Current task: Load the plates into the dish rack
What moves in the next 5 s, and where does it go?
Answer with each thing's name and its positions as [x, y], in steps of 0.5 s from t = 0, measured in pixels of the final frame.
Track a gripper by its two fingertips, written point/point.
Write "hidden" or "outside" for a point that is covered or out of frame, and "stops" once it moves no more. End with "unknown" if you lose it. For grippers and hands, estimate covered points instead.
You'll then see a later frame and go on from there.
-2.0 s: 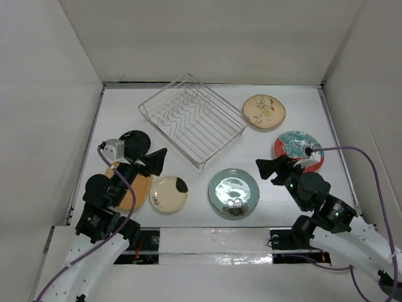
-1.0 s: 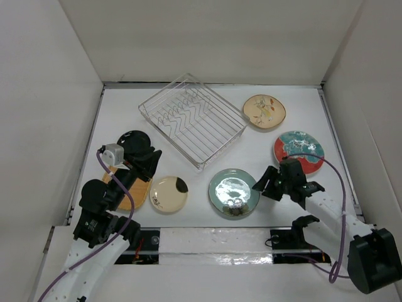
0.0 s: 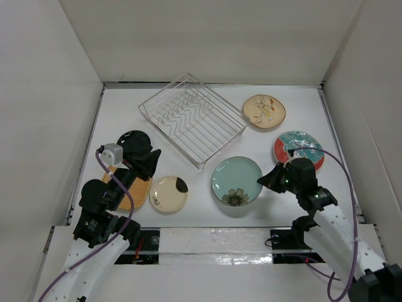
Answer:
green plate with dark flower: [237, 181] [231, 135] [218, 77] [205, 76] [198, 86] [202, 91] stops
small cream plate with dark patch: [169, 194] [169, 194] [169, 194] [169, 194] [169, 194] [169, 194] [169, 194] [169, 194] [169, 194] [171, 184] [187, 143]
robot's right gripper: [257, 180]/[257, 180] [256, 133]/[257, 134] [237, 75]/[237, 75] [222, 70]/[222, 70] [212, 78]/[212, 78] [207, 89]/[222, 82] [280, 87]/[280, 87] [210, 174]/[217, 173] [186, 188]/[195, 189] [185, 192]/[185, 192] [208, 140]/[208, 140]

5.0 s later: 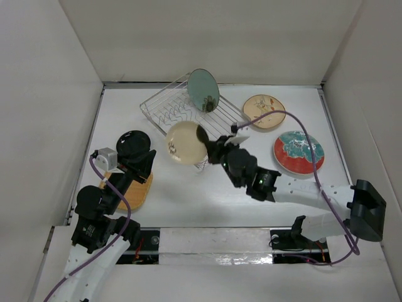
small cream plate with dark patch: [187, 143] [203, 82] [201, 87] [197, 99] [197, 99] [197, 99] [197, 99] [197, 99] [197, 99] hidden [197, 99]
square orange woven plate: [128, 187] [128, 187] [128, 187] [128, 187] [128, 187] [128, 187] [127, 187] [129, 186] [155, 156] [200, 86] [197, 74]
robot's left gripper: [150, 146]/[154, 147] [151, 146]/[155, 147] [152, 145]/[156, 146] [152, 145]/[155, 146] [143, 145]/[143, 145] [127, 146]/[133, 147] [125, 147]/[132, 148] [125, 147]/[132, 149] [123, 147]/[130, 148] [134, 144]/[141, 146] [136, 143]/[143, 145]
robot's right gripper: [208, 140]/[208, 140] [219, 78]/[219, 78] [211, 82]/[211, 82] [203, 93]/[211, 90] [173, 112]/[173, 112] [150, 193]/[161, 190] [138, 191]/[146, 192] [148, 197]/[149, 197] [173, 146]/[175, 146] [207, 85]/[209, 85] [203, 70]/[205, 69]

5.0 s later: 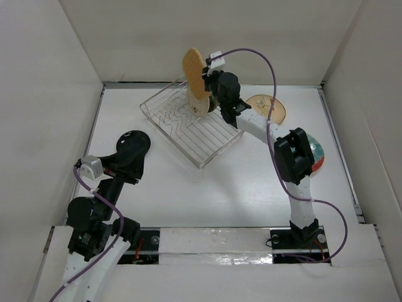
square orange woven plate: [197, 74] [202, 76] [201, 79] [201, 96] [195, 94] [192, 93] stops
red and teal plate: [299, 152] [299, 152] [299, 152] [299, 152] [299, 152] [299, 152] [299, 152] [299, 152] [297, 149] [298, 133] [245, 95]
robot's left gripper: [136, 143]/[143, 145] [137, 143]/[144, 145] [137, 143]/[144, 145] [137, 143]/[144, 145] [138, 143]/[144, 145] [138, 143]/[144, 145] [137, 144]/[143, 146] [133, 148]/[139, 151] [131, 148]/[137, 151] [134, 147]/[140, 149] [136, 146]/[142, 148]
robot's right gripper: [203, 70]/[205, 69] [205, 68]/[207, 67] [205, 70]/[207, 69] [203, 85]/[205, 84] [199, 83]/[201, 82] [204, 81]/[211, 78] [289, 123]/[295, 128] [328, 154]/[333, 170] [308, 160]/[309, 165] [312, 159]/[312, 160] [272, 92]/[273, 93]

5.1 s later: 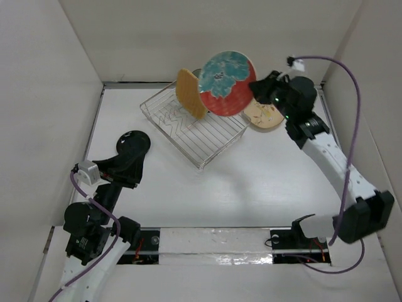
red and teal plate: [227, 84] [191, 85] [185, 95] [182, 101] stops
beige plate with bird pattern: [264, 111] [264, 111] [264, 111] [264, 111] [264, 111] [264, 111] [263, 112] [265, 112] [223, 98] [178, 87] [177, 101]
robot's right gripper: [251, 82]/[253, 82] [202, 66]/[204, 66] [192, 82]/[194, 81] [187, 93]/[188, 92] [199, 85]/[215, 82] [278, 112]/[281, 115] [274, 113]/[279, 121] [279, 122]/[279, 123] [251, 68]/[251, 68] [195, 80]/[195, 79] [187, 85]/[188, 85]

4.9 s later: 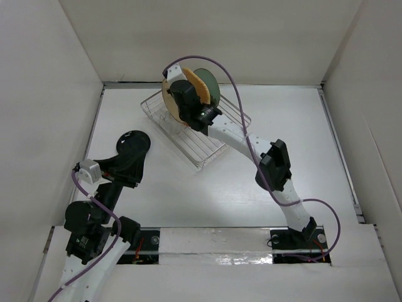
small black plate: [133, 145] [133, 145] [133, 145] [133, 145] [133, 145] [133, 145] [133, 145] [135, 144] [141, 135] [155, 129] [169, 132]
robot's left gripper: [137, 146]/[143, 148] [137, 146]/[143, 148] [137, 146]/[143, 148] [140, 143]/[146, 144] [146, 134]/[146, 134] [129, 164]/[135, 153] [126, 167]/[128, 158] [126, 156]/[126, 156] [117, 138]/[117, 138] [143, 141]/[143, 141] [152, 142]/[152, 142]
robot's right gripper: [188, 87]/[189, 86] [187, 83]/[188, 83] [184, 100]/[185, 100] [179, 101]/[196, 94] [213, 140]/[213, 140] [220, 148]/[222, 147] [221, 148]/[223, 147] [222, 146]/[233, 143] [221, 147]/[221, 147] [182, 144]/[194, 140] [179, 140]/[186, 137]

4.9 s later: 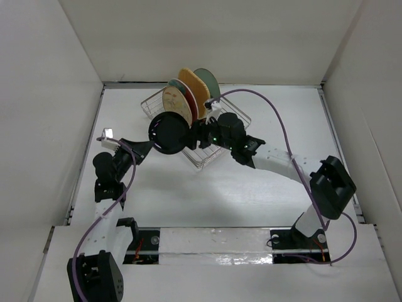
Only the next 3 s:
small black plate: [169, 133] [171, 128] [173, 116] [174, 105] [173, 114] stops
robot's left gripper: [151, 141]/[151, 141] [152, 142]/[155, 140] [159, 139]/[166, 137] [158, 137]/[159, 137] [148, 139]/[153, 140] [146, 139]/[150, 139] [148, 139]/[154, 139]
robot's right gripper: [179, 140]/[190, 135] [183, 136]/[183, 136] [192, 96]/[194, 96] [187, 107]/[188, 107] [183, 118]/[184, 118] [173, 125]/[189, 119] [195, 113]/[207, 109]

